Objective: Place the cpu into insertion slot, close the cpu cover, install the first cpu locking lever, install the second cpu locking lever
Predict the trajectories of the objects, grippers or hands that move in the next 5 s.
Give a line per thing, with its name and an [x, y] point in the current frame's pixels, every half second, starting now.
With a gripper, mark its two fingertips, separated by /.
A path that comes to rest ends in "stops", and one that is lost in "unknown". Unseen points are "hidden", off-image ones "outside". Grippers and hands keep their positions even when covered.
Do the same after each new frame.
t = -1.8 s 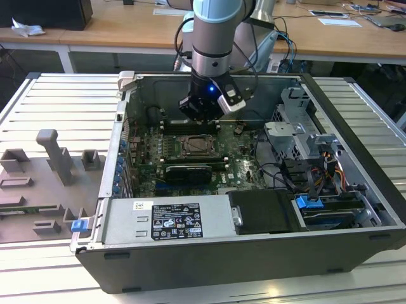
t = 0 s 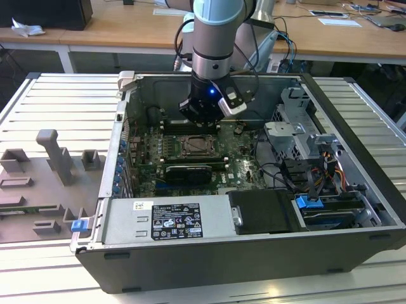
gripper: [204, 134]/[204, 134] [204, 135]/[204, 135] [205, 123]/[205, 123] [206, 128]/[206, 128] [208, 135]/[207, 135] [208, 136]/[208, 136] [207, 141]/[207, 141] [208, 143]/[207, 143] [205, 147]/[205, 147] [198, 147]/[198, 147] [193, 151]/[192, 151]

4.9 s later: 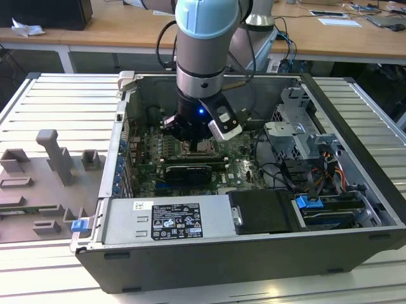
metal cpu locking lever: [202, 149] [201, 150] [200, 151] [199, 152] [198, 153] [197, 154] stops
gripper: [193, 150]/[193, 150] [191, 154]/[190, 154] [186, 155]/[185, 155] [185, 155]/[185, 155] [185, 156]/[185, 156] [184, 156]/[184, 156] stops

